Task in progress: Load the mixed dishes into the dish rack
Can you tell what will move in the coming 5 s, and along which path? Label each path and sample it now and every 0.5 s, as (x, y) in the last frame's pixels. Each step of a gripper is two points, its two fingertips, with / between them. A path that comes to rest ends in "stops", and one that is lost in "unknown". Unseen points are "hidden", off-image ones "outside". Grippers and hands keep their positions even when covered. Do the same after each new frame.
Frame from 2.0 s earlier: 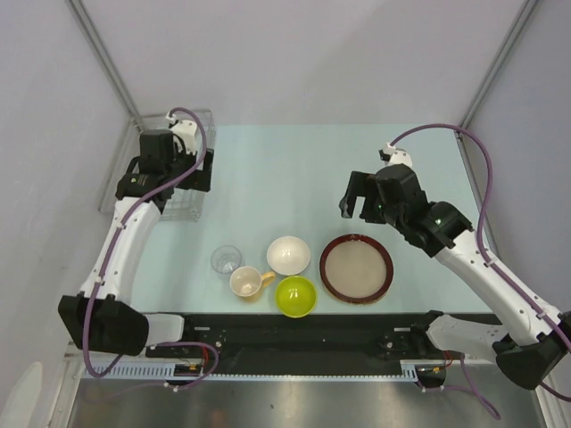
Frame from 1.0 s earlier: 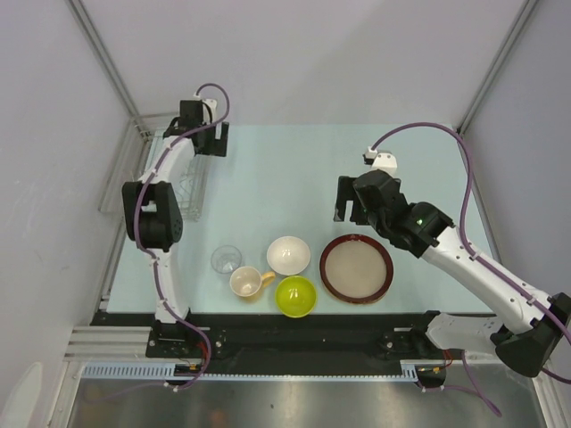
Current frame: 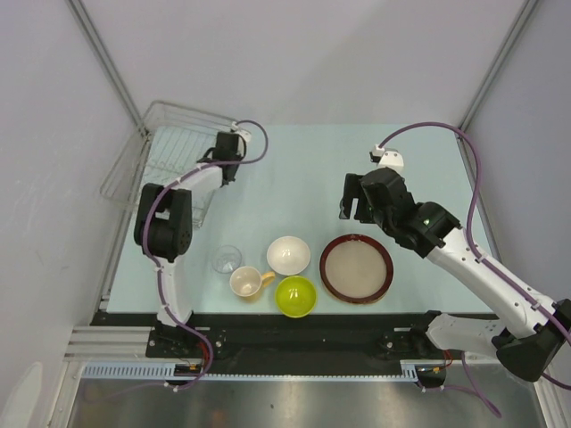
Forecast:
wire dish rack: (169, 163) (216, 159) (240, 169) (272, 175) (284, 176) (280, 172) (280, 172) (281, 172) (286, 175) (294, 177) (294, 177)
robot's left gripper: (224, 171)/(224, 171) (257, 178)/(257, 178) (275, 195)/(275, 195) (288, 211)/(288, 211) (290, 190)/(294, 217) (244, 137)/(264, 163) (207, 172)/(231, 183) (197, 182)/(222, 190) (200, 187)/(225, 194) (209, 186)/(232, 195) (199, 180)/(225, 189)
robot's right gripper: (343, 203)/(373, 204) (343, 203)/(372, 204) (358, 193)/(388, 198) (379, 180)/(407, 191) (360, 192)/(385, 201) (355, 176)/(380, 184) (340, 170)/(365, 175) (347, 179)/(370, 184) (355, 193)/(378, 198) (364, 192)/(389, 199) (319, 204)/(344, 204)

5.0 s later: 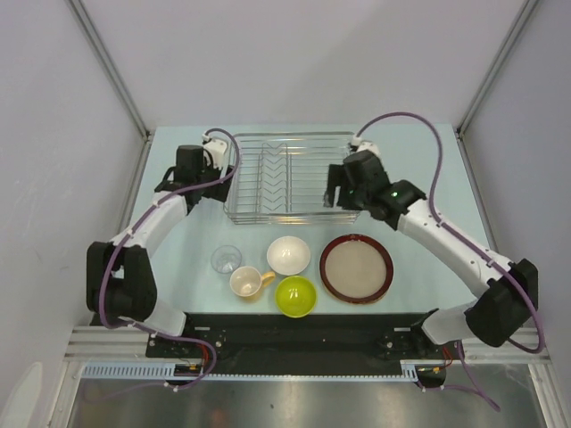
white bowl: (288, 256) (288, 256) (288, 256) (287, 257) (288, 258) (291, 253) (292, 244) (290, 234) (279, 223) (261, 174) (234, 132)
robot's left gripper: (200, 180)/(226, 189) (191, 177)/(219, 188) (190, 178)/(218, 189) (191, 177)/(218, 189) (221, 189)/(243, 206) (247, 213)/(265, 233) (260, 224)/(277, 243) (272, 227)/(284, 240) (269, 210)/(269, 210) (249, 156)/(250, 157) (213, 124)/(213, 124)
robot's right gripper: (326, 198)/(351, 200) (298, 244)/(318, 241) (302, 258)/(318, 255) (304, 259)/(307, 258) (304, 257)/(309, 256) (311, 252)/(311, 252) (311, 243)/(311, 243) (308, 236)/(308, 236) (294, 228)/(311, 227) (302, 216)/(330, 218) (327, 239)/(355, 239)

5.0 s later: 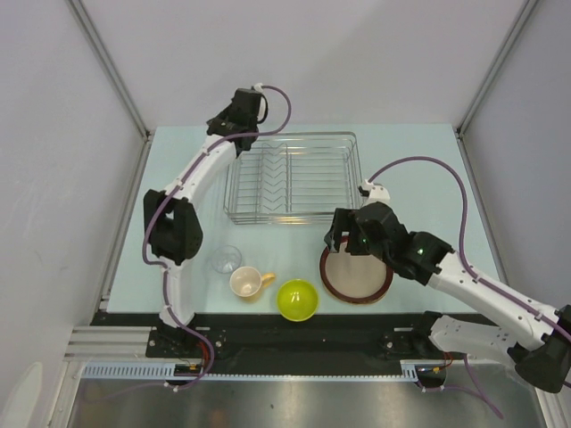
white bowl: (234, 132) (237, 141) (240, 146) (245, 154) (246, 165) stops
lime green bowl: (297, 300) (297, 300) (297, 300) (297, 300) (297, 300) (297, 300) hidden (297, 300) (297, 300) (296, 301) (300, 285)
robot's left gripper: (211, 124)/(212, 124) (233, 127)/(233, 127) (240, 131)/(240, 131) (243, 131)/(247, 151) (236, 127)/(245, 153) (181, 117)/(213, 139) (188, 151)/(218, 170) (180, 153)/(213, 170) (183, 157)/(215, 175) (183, 158)/(215, 175) (183, 149)/(216, 166)
robot's right gripper: (327, 238)/(355, 238) (337, 248)/(364, 248) (343, 253)/(370, 252) (343, 255)/(370, 254) (332, 270)/(359, 264) (291, 321)/(313, 298) (287, 319)/(306, 298) (302, 282)/(325, 269) (311, 293)/(327, 284) (312, 302)/(318, 299) (319, 283)/(319, 283)

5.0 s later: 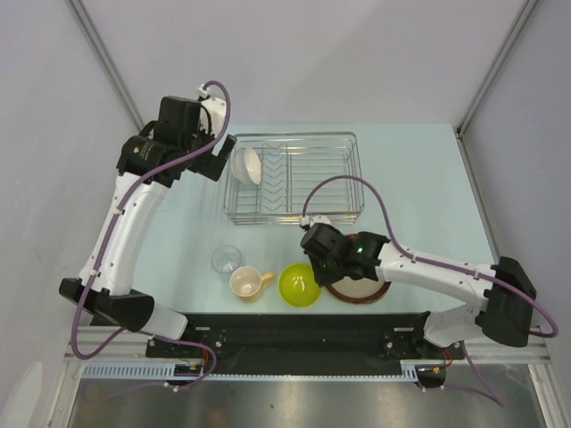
lime green bowl: (300, 284) (293, 228) (288, 212) (278, 212) (275, 211) (270, 208) (246, 180) (237, 169) (234, 185) (241, 190) (244, 196)
robot's left gripper: (183, 148)/(217, 165) (230, 177)/(257, 194) (252, 203)/(275, 222) (257, 193)/(280, 212) (261, 202)/(269, 209) (257, 198)/(258, 198) (230, 162)/(230, 163) (235, 157)/(235, 157) (233, 171)/(233, 172) (235, 178)/(235, 179) (232, 192)/(233, 192)
robot's right gripper: (318, 279)/(318, 279) (313, 223)/(313, 223) (305, 208)/(305, 208) (295, 210)/(295, 210) (298, 208)/(298, 208) (284, 207)/(309, 205) (328, 196)/(360, 199) (367, 198)/(397, 206) (369, 201)/(398, 210) (369, 204)/(398, 212) (368, 207)/(396, 215)

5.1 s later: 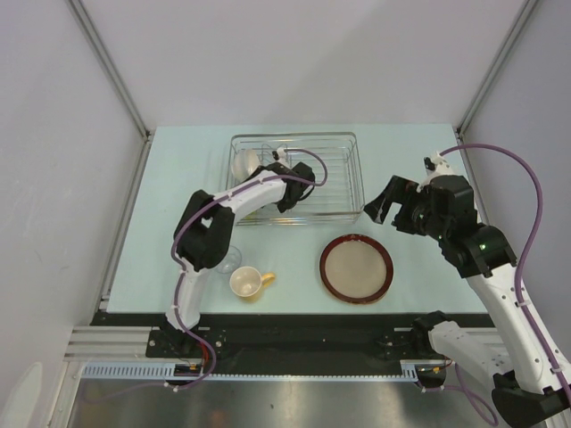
red-rimmed plate: (356, 268) (356, 268) (356, 268) (356, 268) (356, 268) (356, 268) (357, 269) (357, 268) (353, 264) (345, 267) (328, 268)
robot's left gripper: (232, 191)/(234, 192) (225, 184)/(241, 197) (206, 165)/(240, 180) (251, 204)/(273, 231) (283, 224)/(296, 253) (295, 232)/(306, 260) (308, 233)/(318, 261) (307, 232)/(316, 260) (306, 227)/(315, 255) (312, 205)/(323, 240) (311, 204)/(315, 227)
robot's right gripper: (367, 207)/(396, 215) (366, 209)/(394, 217) (370, 257)/(403, 267) (386, 268)/(413, 287) (377, 263)/(397, 279) (378, 268)/(394, 282) (378, 266)/(392, 279) (380, 271)/(390, 280) (383, 276)/(383, 276) (381, 275)/(381, 275) (364, 264)/(364, 264)

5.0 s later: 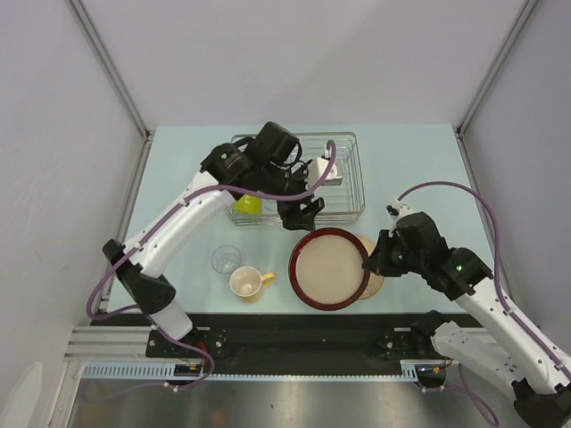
red-rimmed plate: (329, 268) (322, 260) (318, 246) (314, 255) (315, 254) (317, 254) (314, 257) (313, 249) (315, 251) (313, 242) (310, 232)
robot's left gripper: (310, 204)/(314, 228) (314, 211)/(313, 230) (316, 227)/(314, 246) (319, 207)/(318, 229) (312, 217)/(314, 236) (315, 199)/(318, 218) (312, 204)/(315, 222) (315, 210)/(316, 227) (319, 224)/(319, 228) (316, 214)/(316, 218) (295, 197)/(296, 201)
robot's right gripper: (365, 265)/(365, 265) (360, 250)/(360, 250) (354, 238)/(354, 238) (349, 245)/(349, 245) (351, 244)/(351, 244) (352, 246)/(352, 246) (351, 248)/(351, 248) (350, 239)/(350, 239) (353, 240)/(353, 240) (352, 231)/(352, 230) (357, 207)/(376, 207)

